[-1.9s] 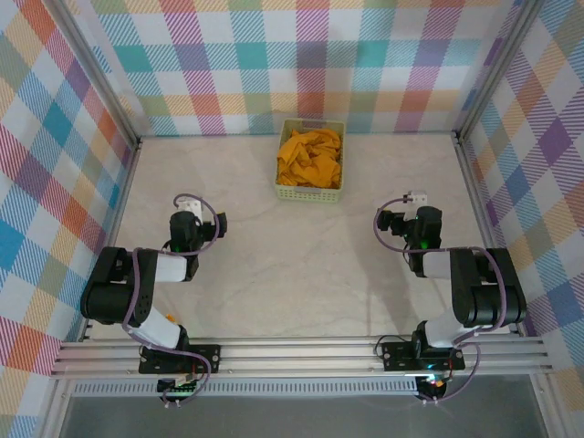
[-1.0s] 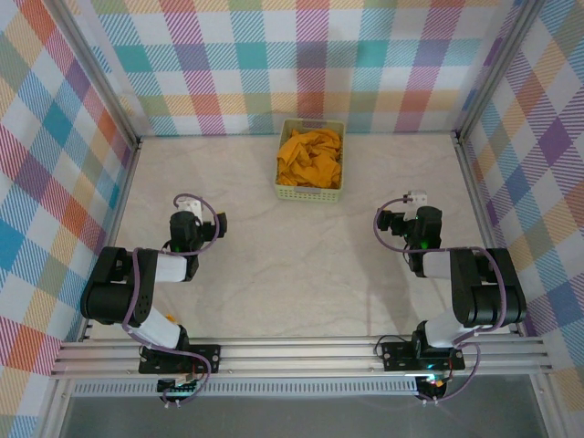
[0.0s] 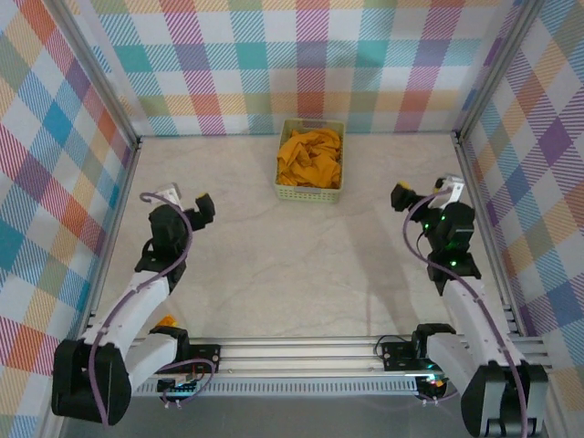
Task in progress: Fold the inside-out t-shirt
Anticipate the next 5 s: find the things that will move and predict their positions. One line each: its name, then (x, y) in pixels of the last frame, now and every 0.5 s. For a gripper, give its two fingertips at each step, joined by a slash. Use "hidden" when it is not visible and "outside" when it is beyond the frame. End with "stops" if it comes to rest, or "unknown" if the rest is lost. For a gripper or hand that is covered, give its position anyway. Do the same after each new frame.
orange t-shirt: (310, 160) (310, 160) (310, 160) (310, 161) (317, 158) (324, 149) (326, 148) (343, 157) (384, 158) (418, 164) (408, 143)
green plastic basket: (310, 161) (310, 161) (310, 161) (310, 161) (317, 158) (324, 156) (325, 155) (343, 156) (385, 159) (421, 164) (425, 163)
robot's left gripper: (170, 206)/(202, 196) (175, 217)/(203, 200) (176, 224)/(202, 206) (176, 223)/(203, 205) (178, 223)/(205, 205) (187, 221)/(213, 204) (191, 224)/(217, 208) stops
robot's right gripper: (401, 183)/(433, 188) (373, 177)/(399, 187) (307, 155)/(333, 159) (290, 148)/(316, 152) (311, 147)/(317, 148) (328, 119)/(329, 119) (325, 127)/(326, 127) (338, 163)/(339, 163) (414, 174)/(415, 174) (430, 155)/(431, 156) (421, 112)/(422, 113)

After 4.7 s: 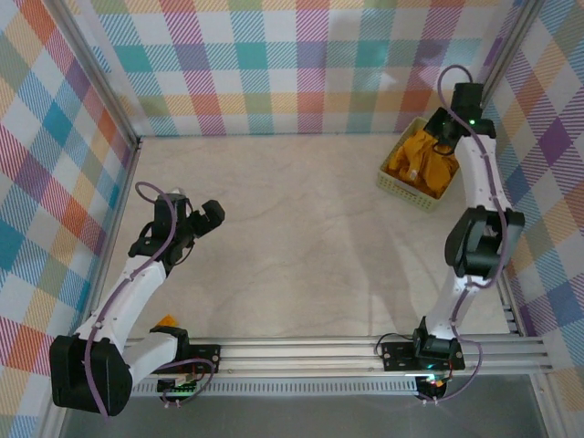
orange t-shirt: (424, 161) (398, 132) (349, 131) (292, 181) (280, 219) (282, 219) (303, 219) (330, 223) (344, 228) (345, 228) (333, 213)
robot's left gripper: (189, 226)/(216, 210) (191, 225)/(218, 209) (191, 223)/(218, 207) (188, 223)/(214, 207) (212, 241)/(240, 229) (236, 251)/(255, 245) (249, 232)/(249, 232) (243, 218)/(253, 217) (278, 231)/(294, 229) (293, 224)/(293, 224) (242, 192)/(242, 192)
robot's right gripper: (439, 128)/(440, 129) (405, 108)/(406, 109) (363, 48)/(365, 48) (301, 161)/(309, 159) (319, 206)/(341, 206) (310, 209)/(318, 209) (336, 201)/(336, 201) (357, 190)/(358, 190) (358, 199)/(358, 199) (360, 200)/(361, 200) (402, 187)/(402, 187)

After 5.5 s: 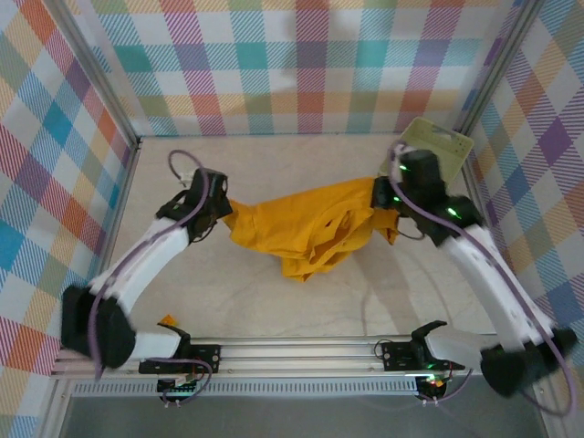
orange t-shirt: (308, 224) (308, 228) (309, 231) (309, 231) (301, 227) (300, 229) (299, 228) (286, 201) (298, 208) (302, 241) (290, 238)
robot's left gripper: (213, 203)/(213, 202) (226, 221)/(254, 218) (253, 251)/(276, 254) (266, 256)/(266, 256) (228, 220)/(228, 220) (228, 230)/(228, 230) (224, 228)/(224, 228) (161, 168)/(161, 168) (120, 159)/(120, 159) (191, 129)/(192, 129) (205, 143)/(227, 136)
robot's right gripper: (377, 185)/(378, 185) (345, 187)/(345, 187) (347, 184)/(348, 184) (352, 186)/(353, 186) (355, 197)/(370, 199) (352, 195)/(367, 198) (356, 192)/(356, 192) (424, 142)/(425, 142) (519, 154)/(520, 154) (419, 129)/(420, 129) (365, 141)/(389, 144)

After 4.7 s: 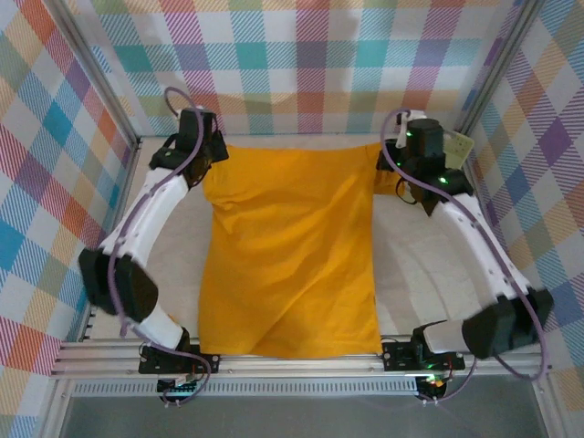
orange t-shirt: (294, 248) (287, 232) (287, 232) (295, 230) (302, 228) stops
robot's left gripper: (209, 144)/(209, 144) (196, 152)/(224, 143) (204, 226)/(232, 214) (215, 261)/(241, 250) (247, 257)/(278, 259) (290, 287)/(311, 304) (288, 290)/(298, 297) (292, 293)/(294, 294) (297, 249)/(297, 249) (300, 241)/(300, 241) (302, 235)/(302, 235)
robot's right gripper: (389, 144)/(390, 144) (366, 145)/(395, 150) (338, 215)/(363, 219) (341, 238)/(360, 246) (362, 220)/(384, 230) (367, 241)/(391, 250) (367, 246)/(391, 254) (367, 247)/(391, 256) (325, 280)/(344, 277) (293, 296)/(310, 284) (285, 280)/(303, 267)

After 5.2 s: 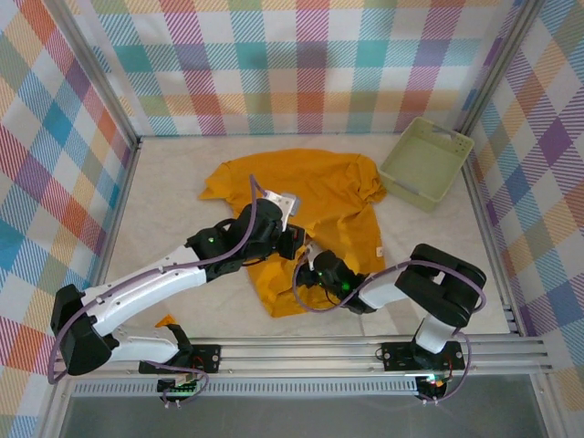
orange t-shirt: (305, 226) (308, 224) (316, 219) (318, 212) (311, 212) (302, 218) (293, 220) (282, 232) (286, 239) (295, 243) (299, 245)
robot's left gripper: (302, 232)/(302, 232) (310, 223)/(310, 223) (317, 207)/(317, 207) (329, 197)/(329, 197) (319, 185)/(319, 185) (273, 153)/(273, 153) (223, 163)/(223, 163) (223, 211)/(223, 211) (205, 224)/(229, 216) (262, 224)/(291, 226) (264, 225)/(270, 225)
robot's right gripper: (289, 264)/(308, 252) (295, 224)/(317, 216) (286, 201)/(309, 198) (278, 197)/(302, 199) (282, 196)/(297, 197) (297, 217)/(297, 217) (296, 218)/(296, 218) (295, 213)/(296, 213) (310, 204)/(310, 204) (307, 212)/(308, 211) (320, 216)/(320, 216)

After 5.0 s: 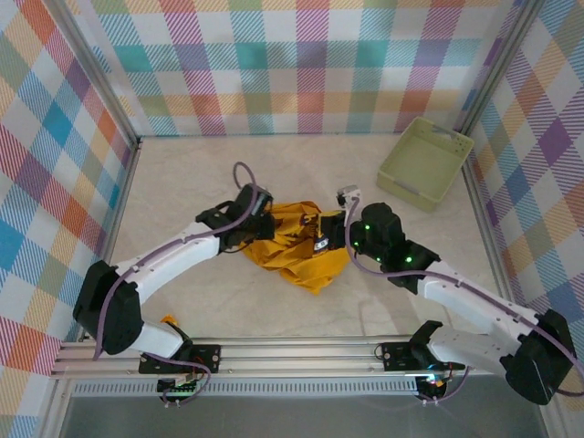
orange t-shirt: (299, 245) (284, 240) (283, 239) (282, 239) (286, 235) (292, 243) (292, 245) (292, 239) (295, 225) (290, 231) (286, 233)
robot's left gripper: (263, 224)/(269, 224) (231, 222)/(232, 221) (252, 238)/(253, 238) (251, 238)/(251, 237) (222, 206)/(222, 206) (236, 229)/(262, 230) (278, 246)/(298, 257) (291, 247)/(291, 247) (280, 199)/(281, 199) (257, 206)/(257, 206) (250, 202)/(250, 202)
robot's right gripper: (320, 216)/(321, 216) (347, 217)/(348, 217) (309, 225)/(339, 218) (313, 241)/(321, 238) (352, 195)/(353, 195) (338, 213)/(339, 213) (336, 204)/(337, 204) (341, 202)/(342, 202) (331, 157)/(331, 157) (310, 197)/(330, 194) (293, 253)/(310, 247)

